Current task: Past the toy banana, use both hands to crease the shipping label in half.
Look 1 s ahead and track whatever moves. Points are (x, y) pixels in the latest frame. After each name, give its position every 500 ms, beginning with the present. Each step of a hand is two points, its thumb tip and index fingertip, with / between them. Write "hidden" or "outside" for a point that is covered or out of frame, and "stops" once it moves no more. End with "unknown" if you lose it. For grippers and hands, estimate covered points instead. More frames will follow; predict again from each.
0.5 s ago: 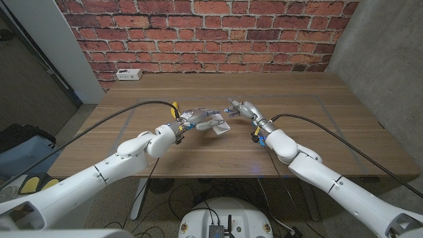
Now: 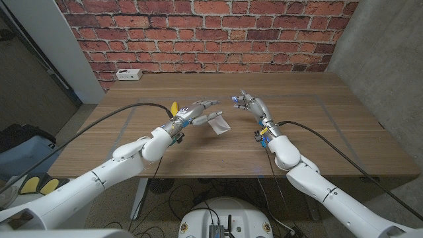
left robot hand: (221, 112)/(219, 102) (215, 104)/(216, 96) (207, 98)/(210, 91)
right robot hand: (235, 106)/(233, 99) (241, 103)/(242, 95) (246, 101)/(247, 93)

